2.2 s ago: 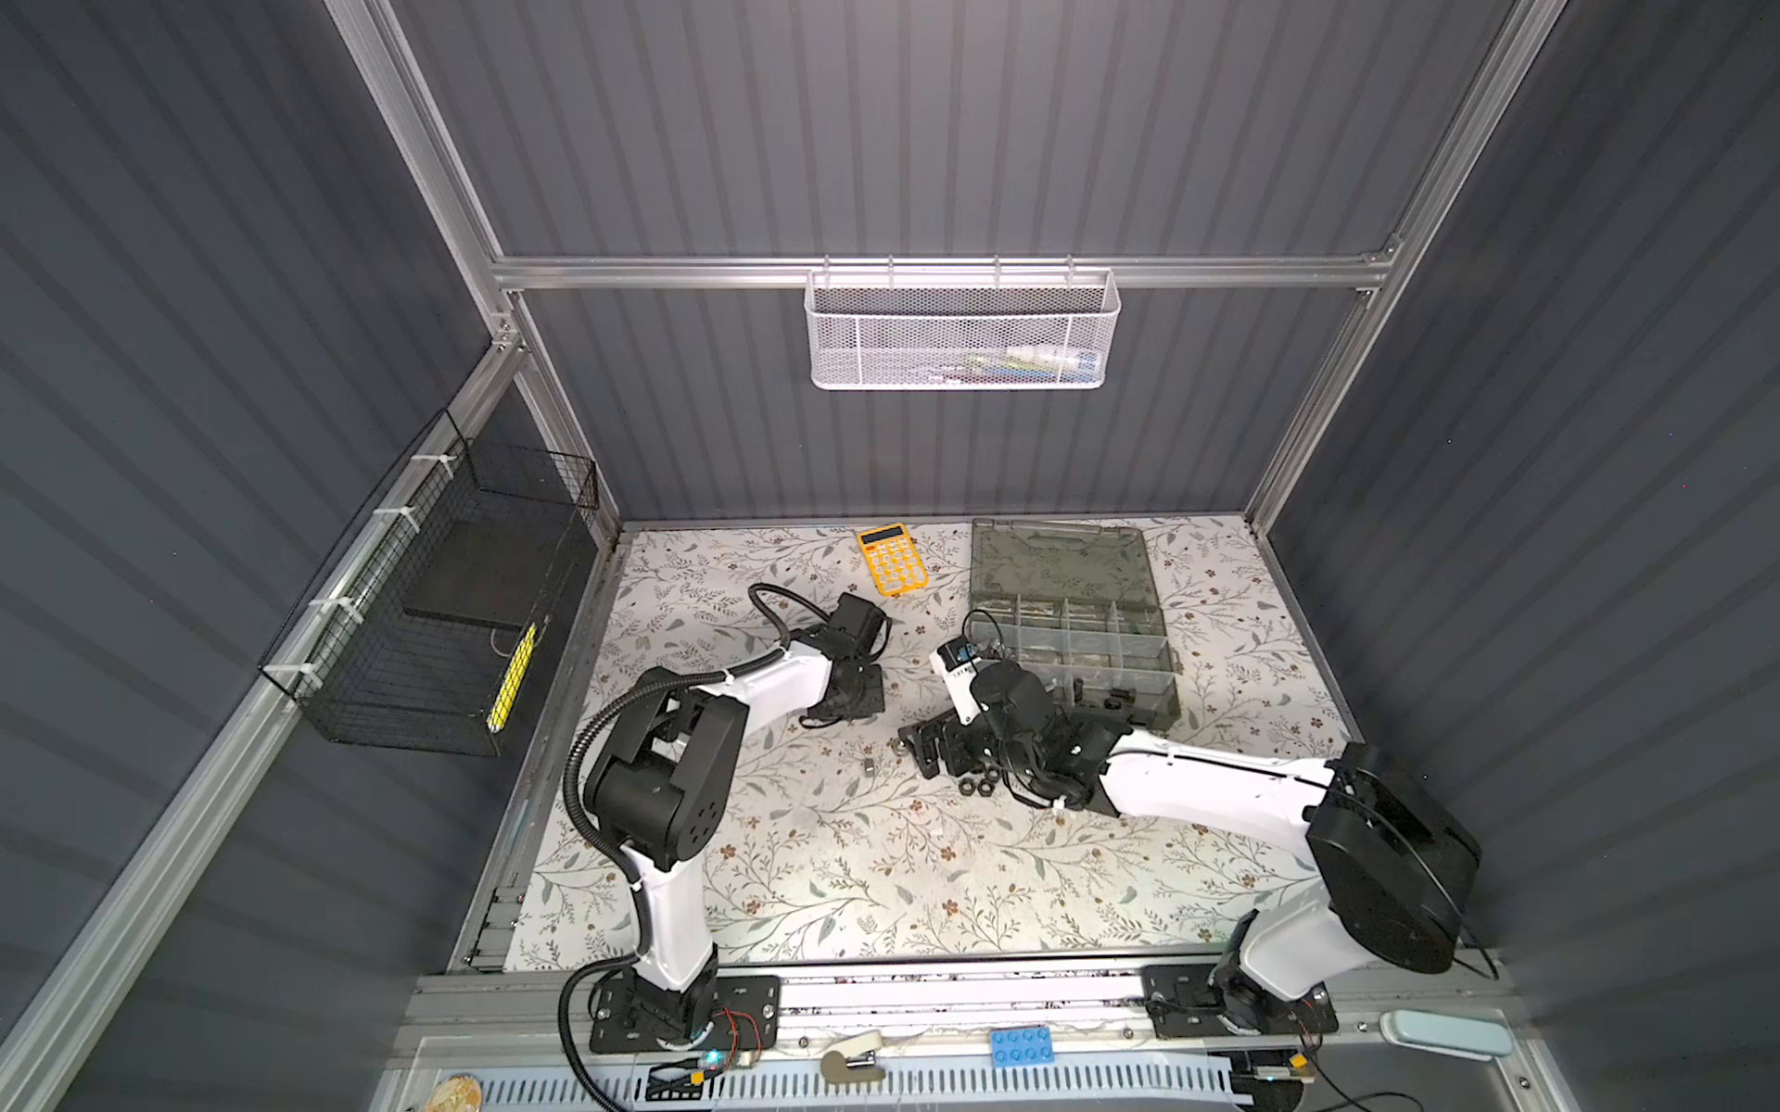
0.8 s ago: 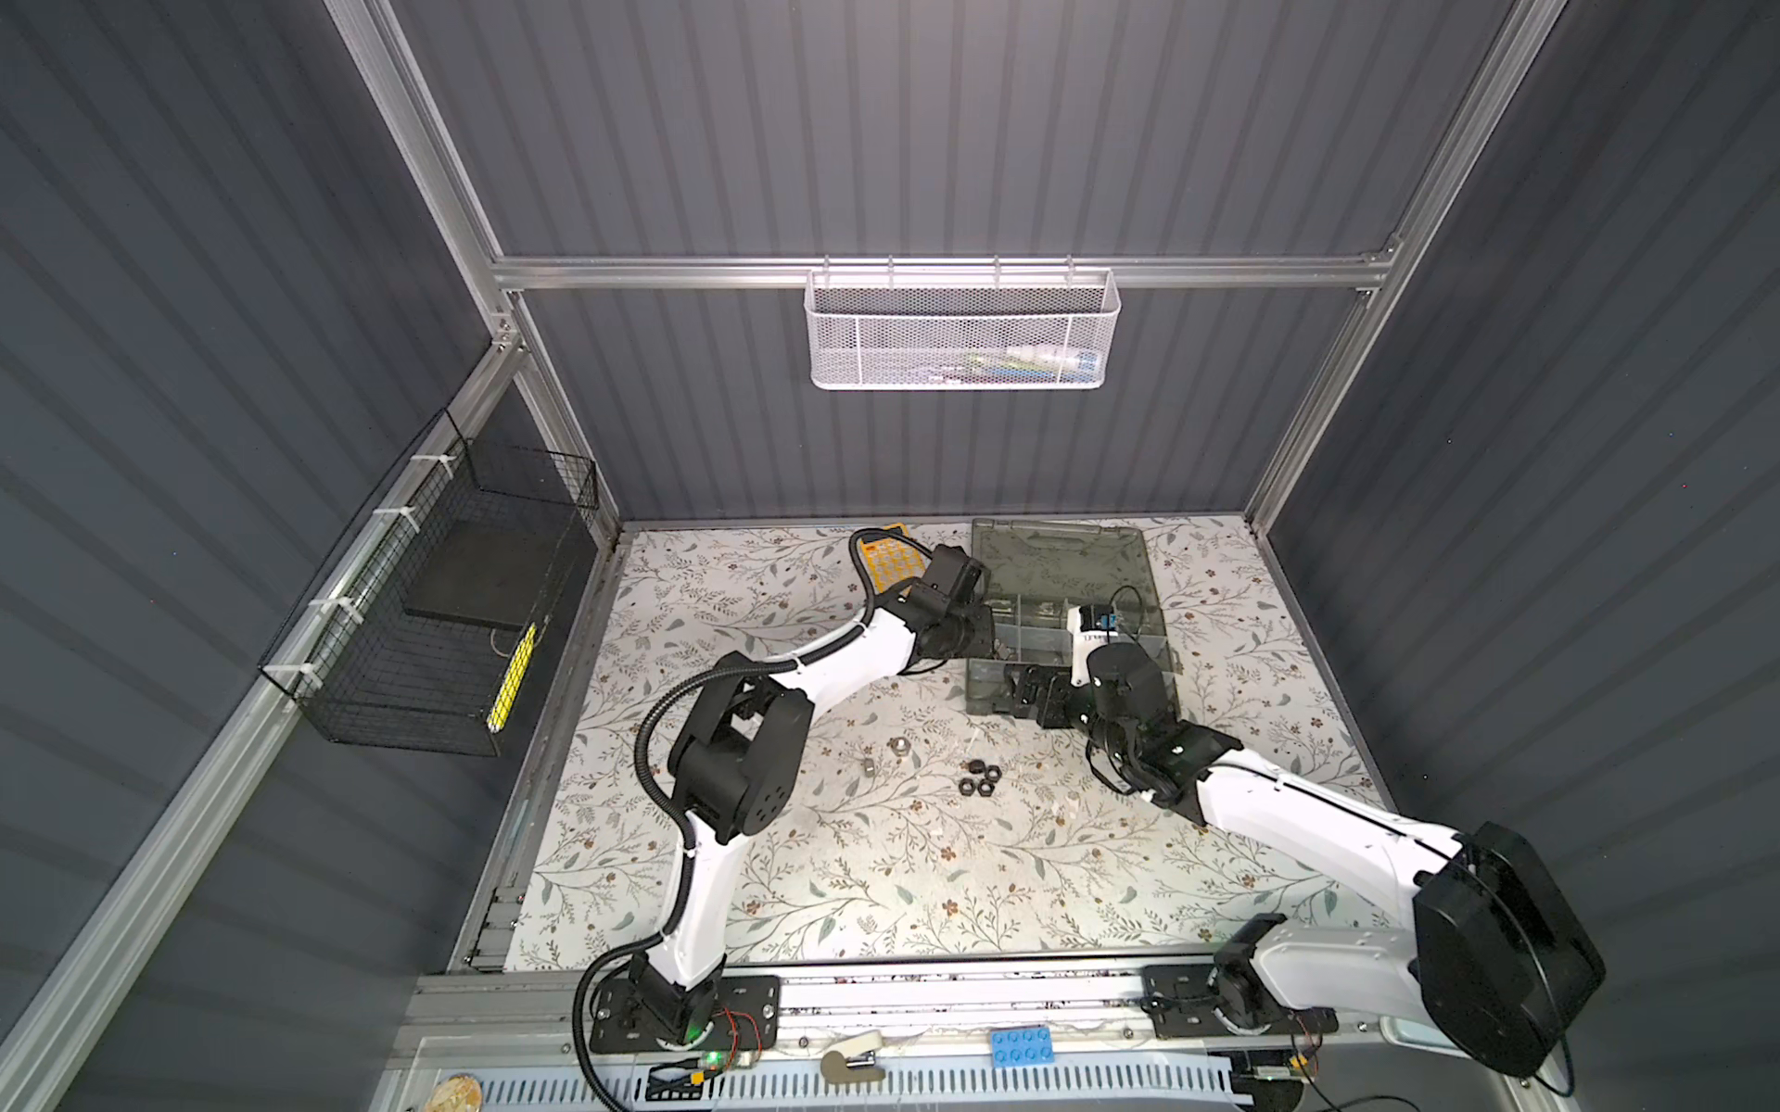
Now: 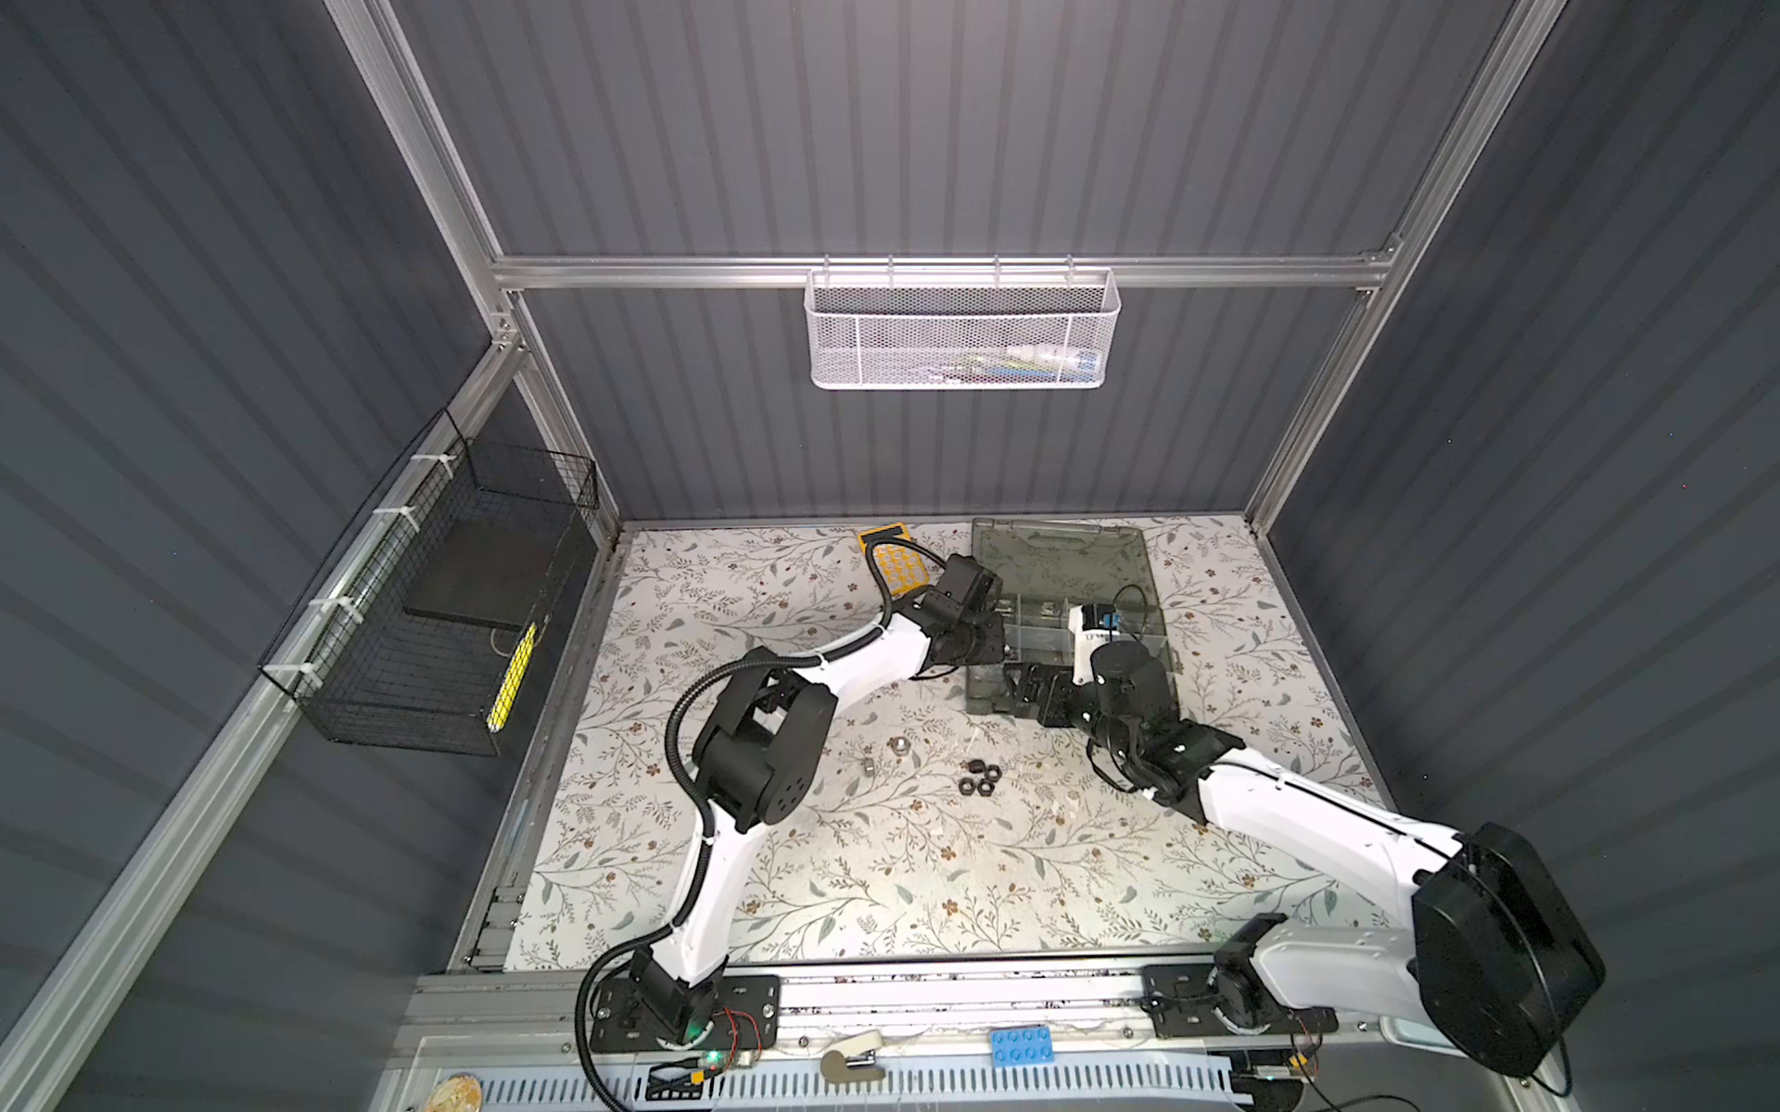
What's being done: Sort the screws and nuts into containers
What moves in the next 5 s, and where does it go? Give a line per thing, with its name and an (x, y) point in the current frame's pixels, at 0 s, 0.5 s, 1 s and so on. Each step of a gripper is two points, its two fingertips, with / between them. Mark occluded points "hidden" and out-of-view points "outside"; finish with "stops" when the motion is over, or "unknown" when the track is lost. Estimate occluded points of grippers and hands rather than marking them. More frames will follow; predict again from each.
robot's left gripper: (983, 646)/(1003, 645) (972, 641)/(1000, 640) (931, 625)/(977, 627) (836, 640)/(903, 638) (765, 680)/(831, 668) (754, 695)/(807, 675) (759, 696)/(805, 675) (763, 694)/(805, 674) (769, 696)/(800, 682) (782, 690)/(797, 683) (786, 687)/(795, 683)
robot's right gripper: (1007, 667)/(1064, 668) (1007, 667)/(1063, 668) (989, 680)/(1047, 675) (941, 708)/(998, 688) (914, 720)/(969, 693) (904, 729)/(958, 699) stops

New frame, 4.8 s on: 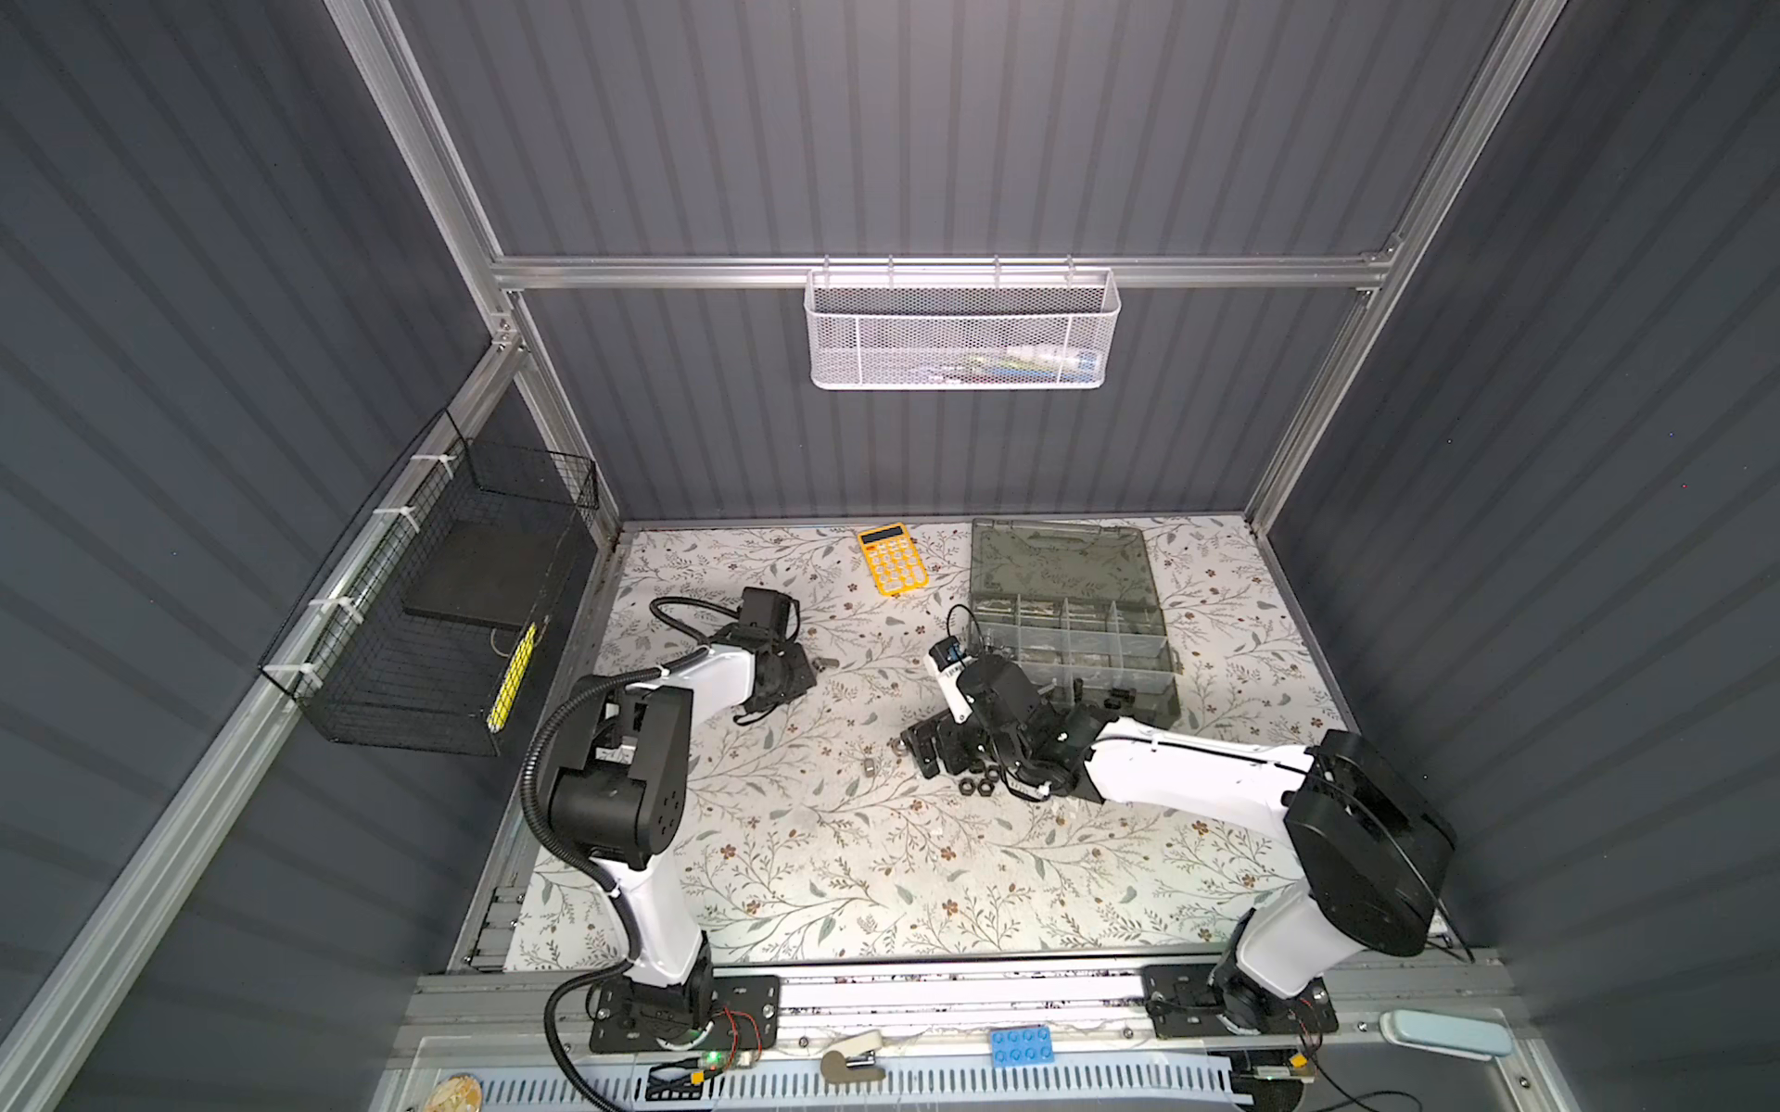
robot's left gripper: (786, 687)/(795, 683) (787, 687)/(796, 683) (793, 681)/(802, 677) (836, 671)/(846, 667) (893, 652)/(903, 650) (969, 618)/(980, 617) (991, 639)/(1002, 638) (988, 641)/(999, 641) (976, 643)/(1003, 642) (952, 626)/(995, 625) (849, 630)/(911, 621)
robot's right gripper: (902, 734)/(956, 704) (902, 734)/(956, 704) (904, 733)/(958, 702) (914, 721)/(970, 694) (956, 693)/(1013, 680) (996, 674)/(1052, 676) (1008, 667)/(1062, 674) (1007, 668)/(1060, 675) (1007, 668)/(1060, 676) (1004, 668)/(1056, 675) (967, 688)/(1021, 682)

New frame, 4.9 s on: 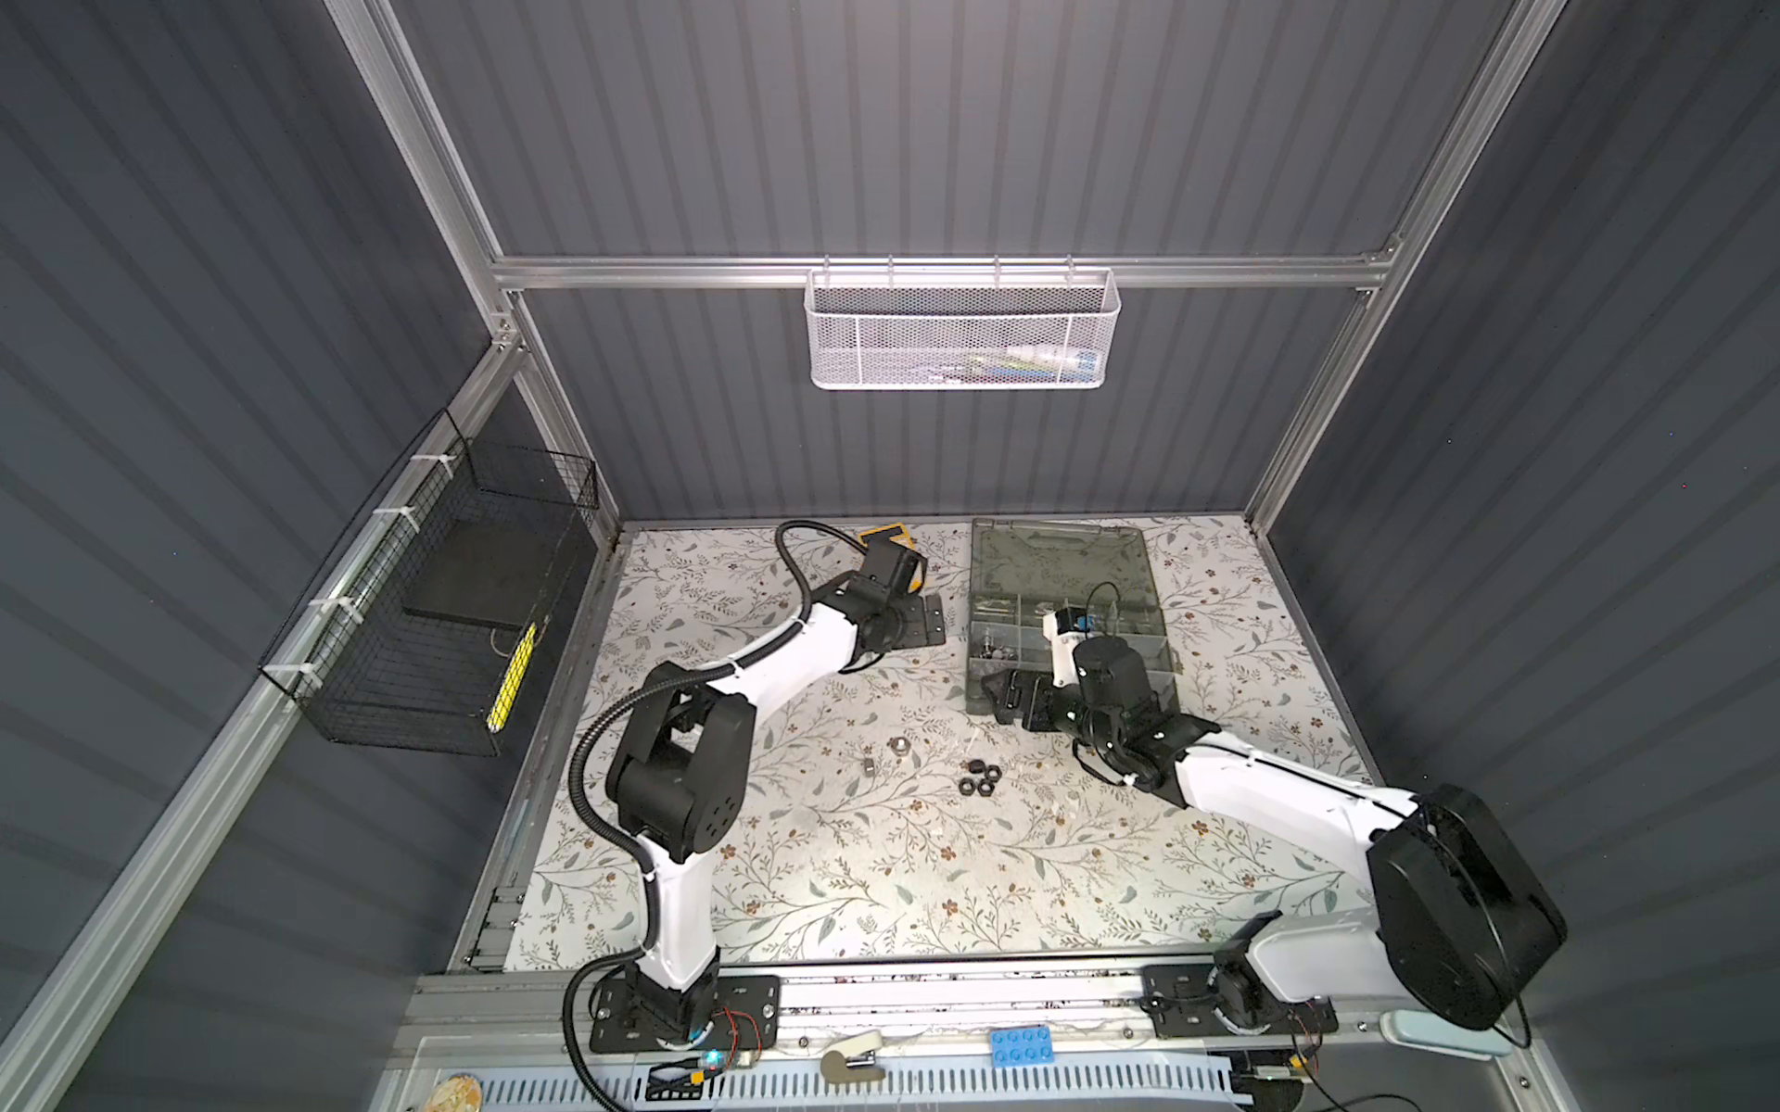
robot's left gripper: (871, 630)/(932, 622) (798, 641)/(849, 631) (808, 668)/(842, 662) (815, 668)/(839, 664) (817, 668)/(836, 665) (820, 671)/(832, 669) (828, 672)/(838, 670) (870, 673)/(880, 673) (919, 637)/(929, 637) (982, 634)/(992, 635) (991, 641)/(1001, 642)
robot's right gripper: (983, 681)/(1036, 680) (929, 709)/(984, 691) (928, 711)/(984, 692) (929, 712)/(984, 693) (929, 713)/(984, 694) (929, 713)/(984, 694) (929, 713)/(985, 694) (937, 705)/(995, 687) (989, 677)/(1049, 673) (1024, 663)/(1082, 671) (1025, 664)/(1081, 674)

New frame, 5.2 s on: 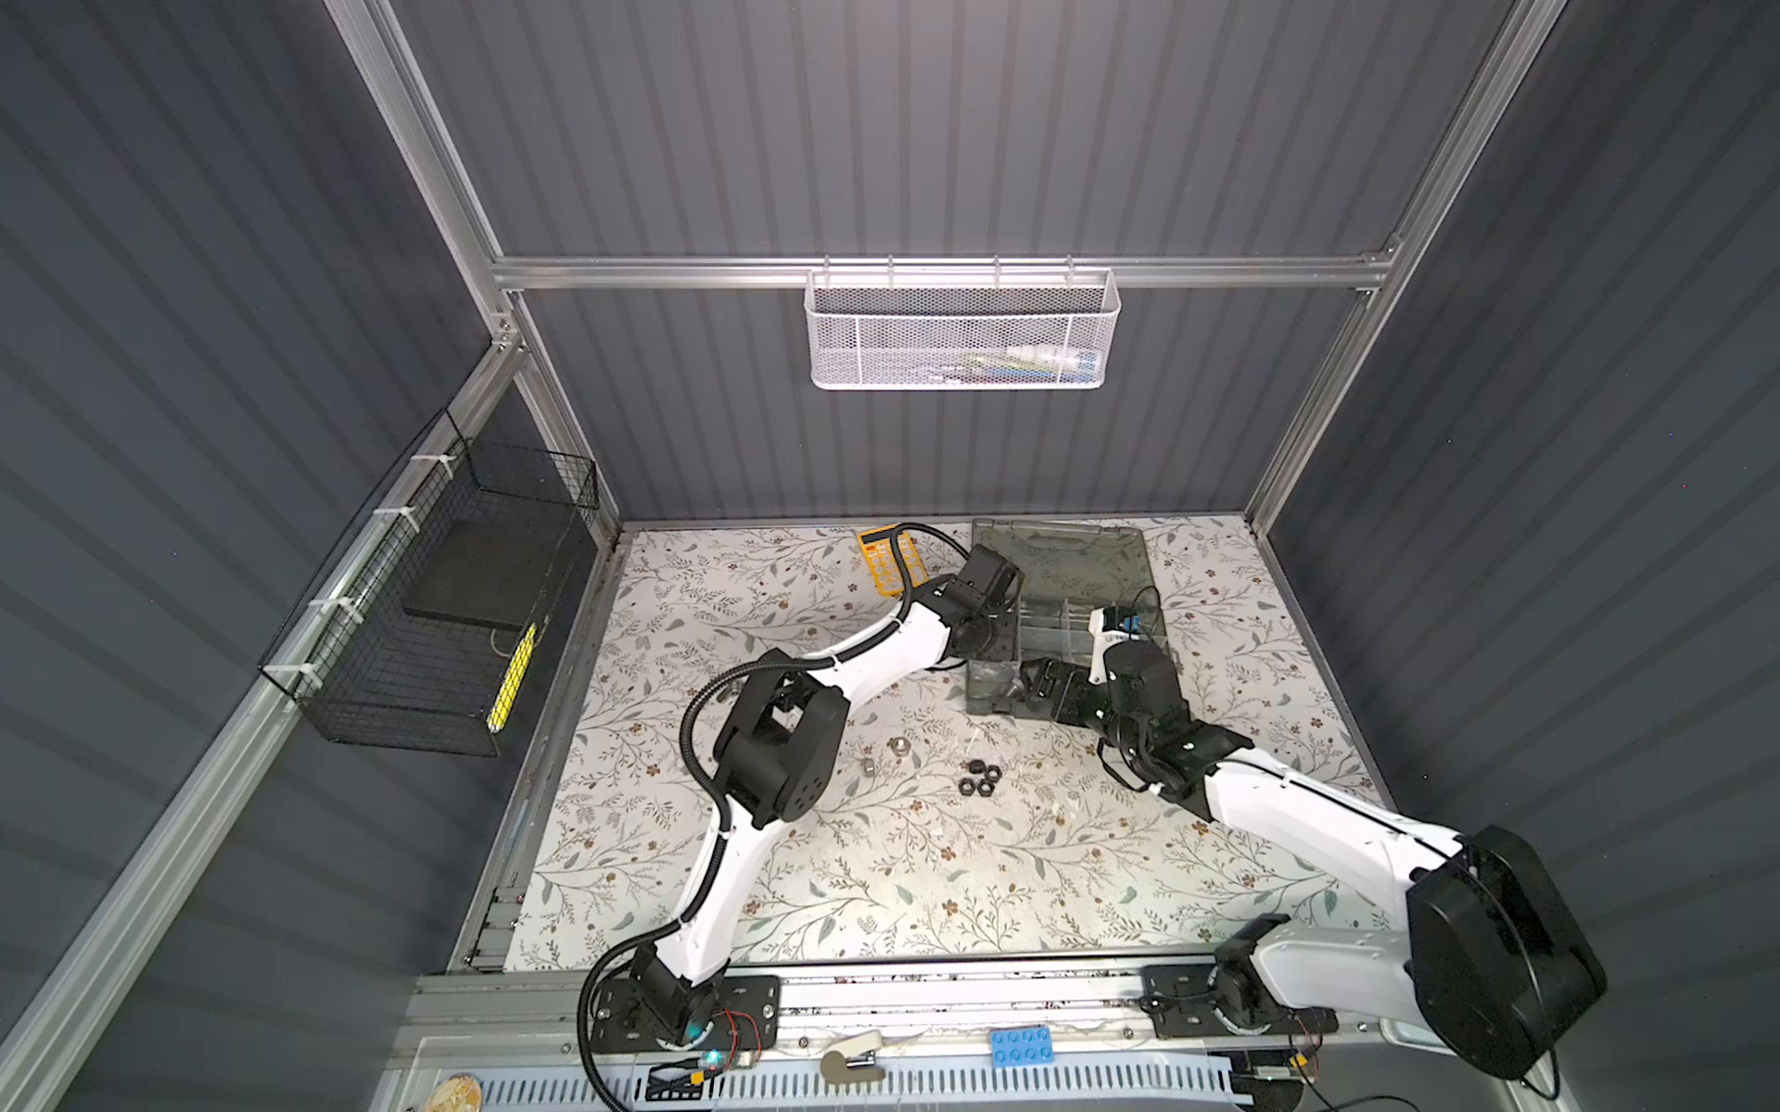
robot's left gripper: (991, 642)/(1002, 643) (992, 647)/(1012, 649) (985, 645)/(1013, 648) (970, 625)/(1010, 629) (892, 623)/(942, 622) (777, 659)/(843, 647) (709, 709)/(761, 684) (734, 684)/(770, 666) (746, 684)/(775, 670) (777, 688)/(804, 678) (769, 679)/(796, 671)
robot's right gripper: (1024, 664)/(1080, 674) (1024, 664)/(1079, 674) (1023, 665)/(1078, 674) (1020, 665)/(1074, 674) (980, 685)/(1035, 681) (926, 714)/(983, 689) stops

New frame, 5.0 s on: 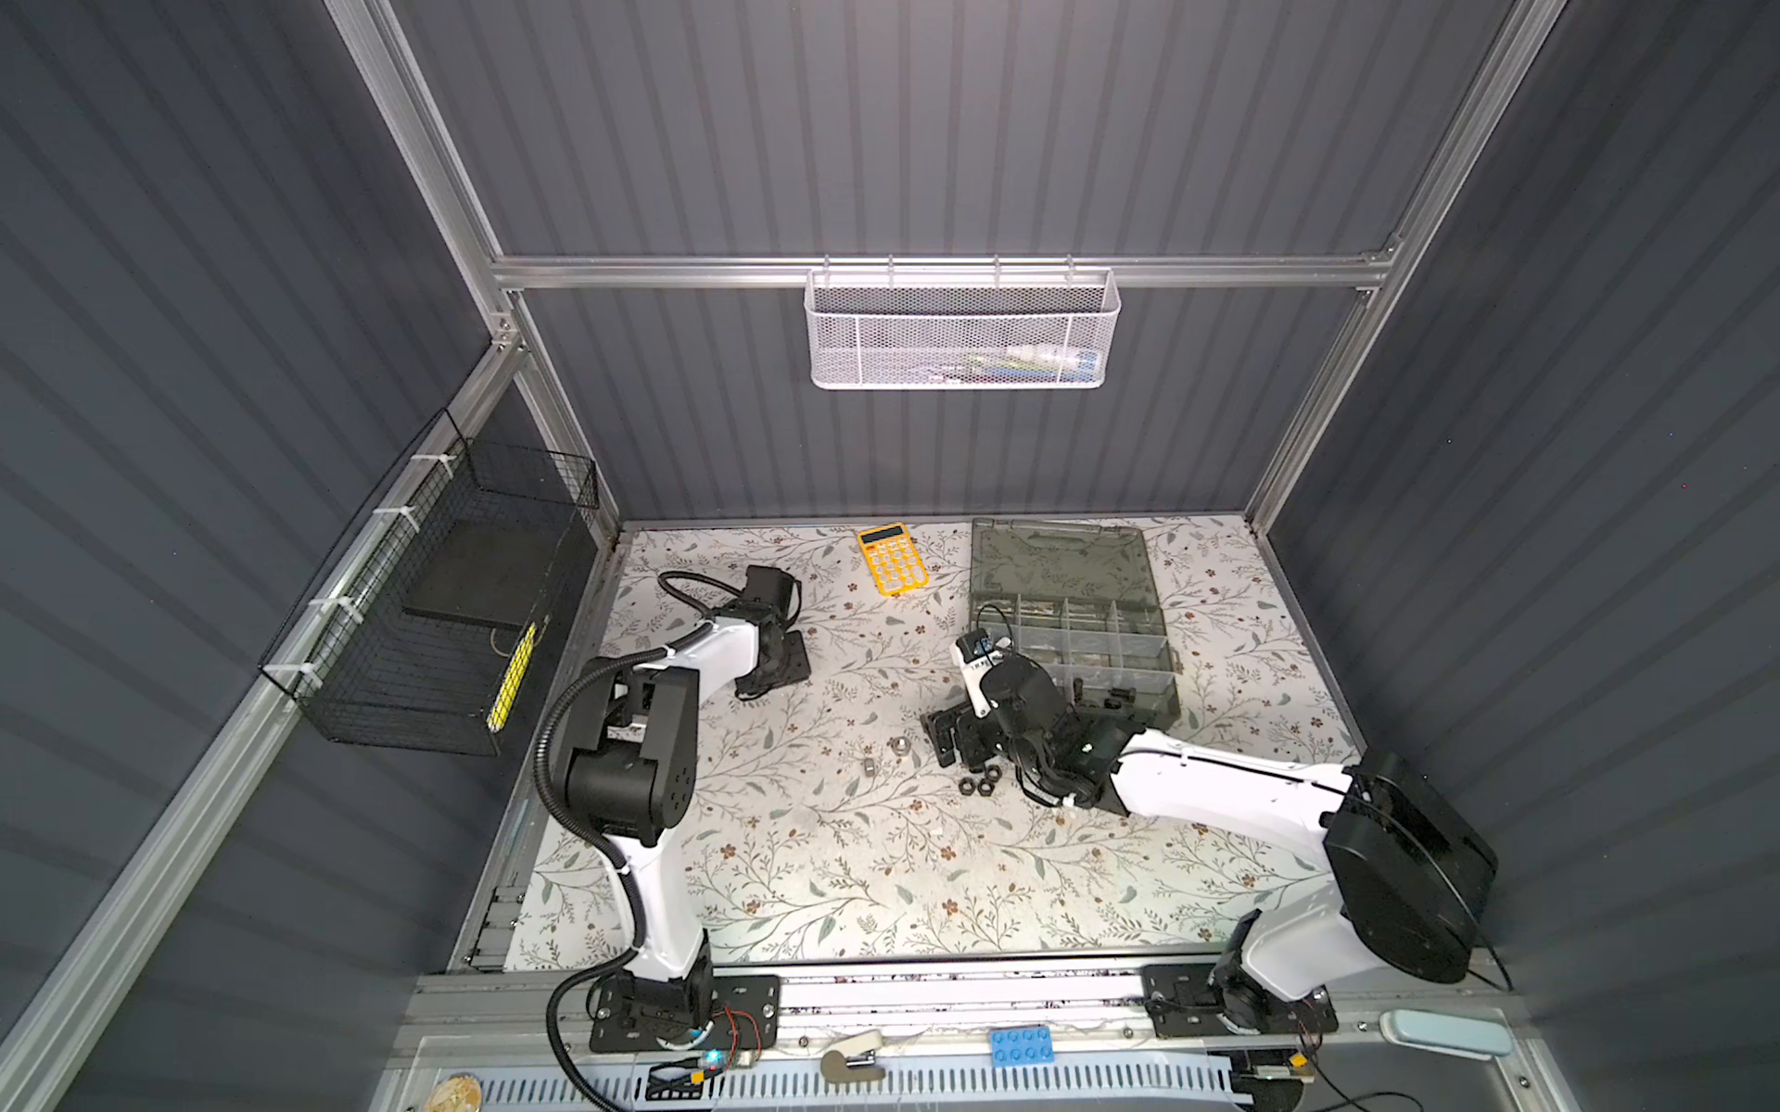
robot's left gripper: (769, 679)/(796, 671) (778, 677)/(793, 673) (822, 668)/(833, 666) (945, 621)/(956, 621) (979, 636)/(991, 637) (973, 638)/(997, 639) (911, 629)/(975, 631) (815, 711)/(876, 693) (797, 760)/(851, 732) stops
robot's right gripper: (922, 717)/(979, 690) (922, 717)/(979, 690) (937, 704)/(996, 682) (1010, 670)/(1070, 668) (1031, 659)/(1090, 666) (1033, 660)/(1090, 667) (1023, 660)/(1083, 665) (922, 723)/(971, 702) (893, 747)/(928, 729) (891, 749)/(911, 738) (899, 739)/(910, 733)

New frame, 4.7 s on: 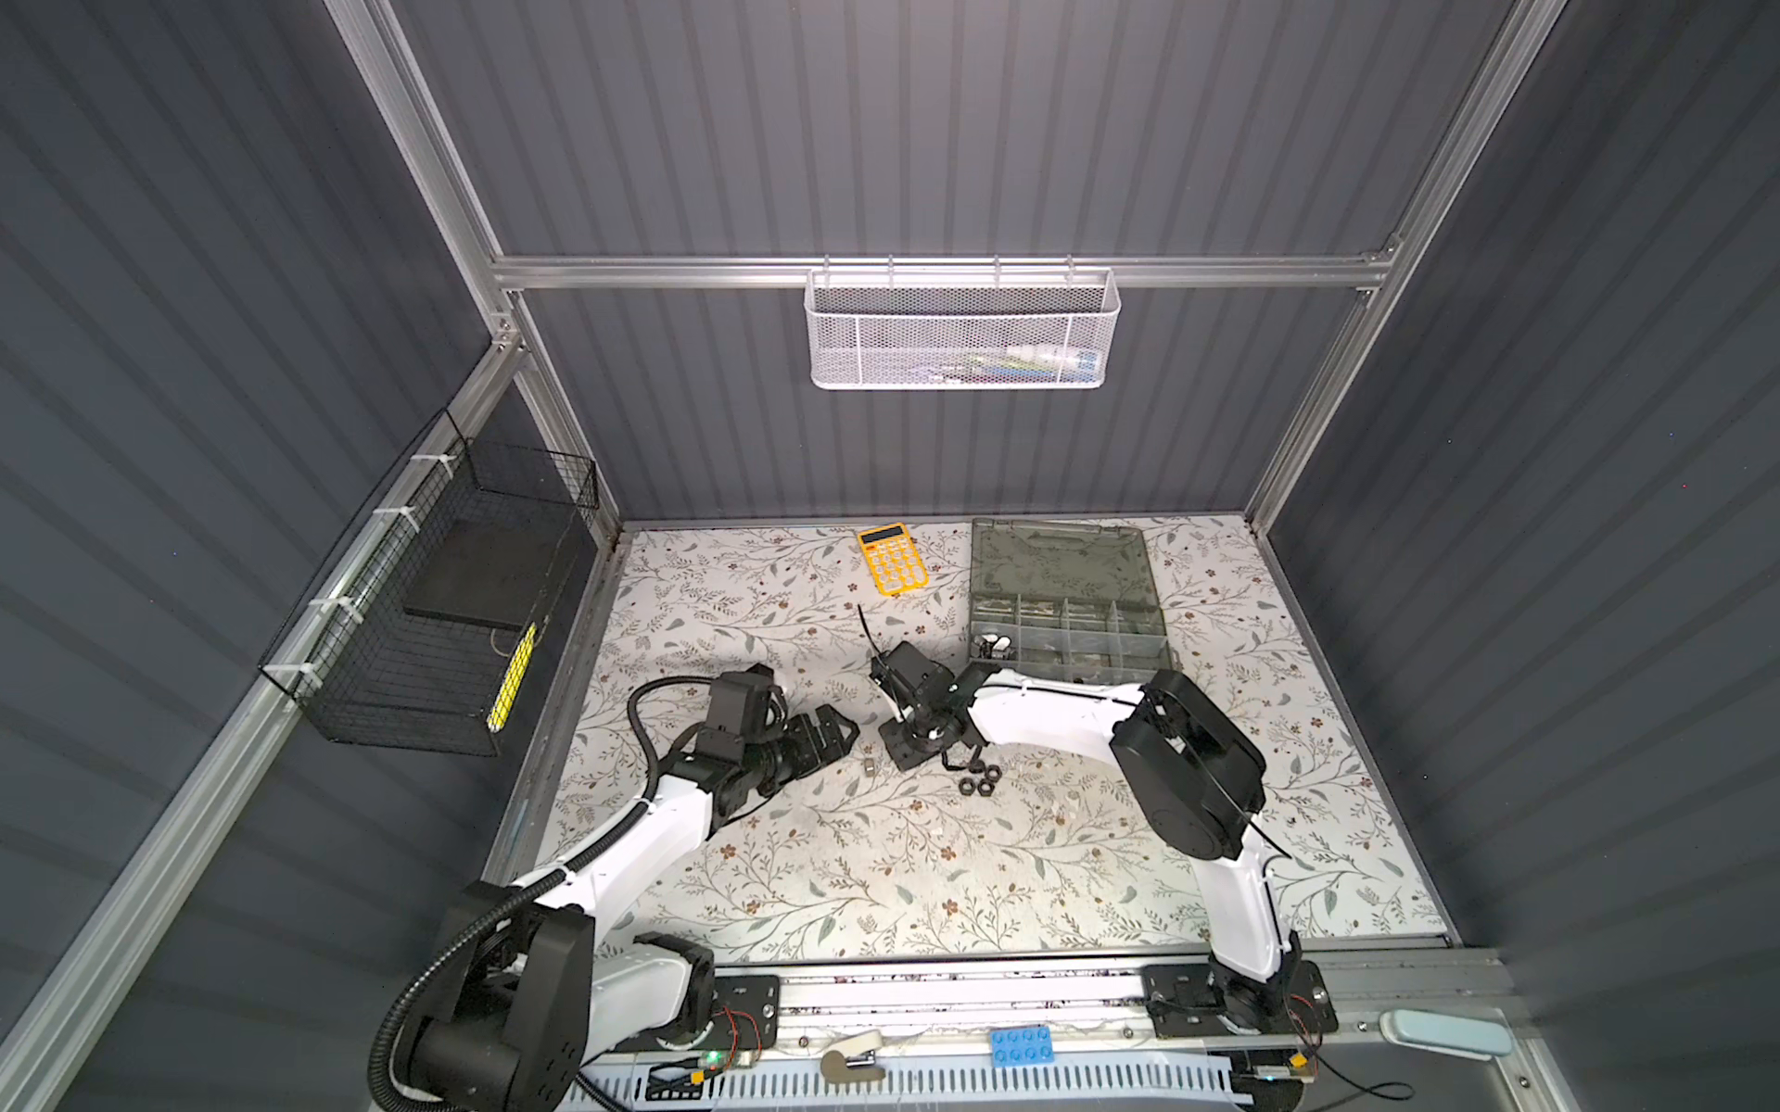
robot's left gripper: (804, 759)/(855, 730) (804, 757)/(855, 728) (819, 761)/(875, 738) (821, 762)/(873, 747) (839, 762)/(883, 756) (853, 765)/(881, 765) (871, 765)/(879, 766) (937, 683)/(946, 684) (1023, 636)/(1030, 636) (1043, 643)/(1063, 643) (1009, 614)/(1069, 615)
robot's right gripper: (895, 745)/(905, 739) (919, 690)/(931, 685) (1037, 629)/(1049, 628) (1042, 647)/(1059, 647) (1024, 634)/(1077, 636) (1014, 687)/(1076, 682) (1018, 688)/(1080, 683) (1044, 663)/(1105, 669) (1077, 649)/(1135, 666) (1098, 664)/(1157, 681) (1081, 689)/(1142, 699)

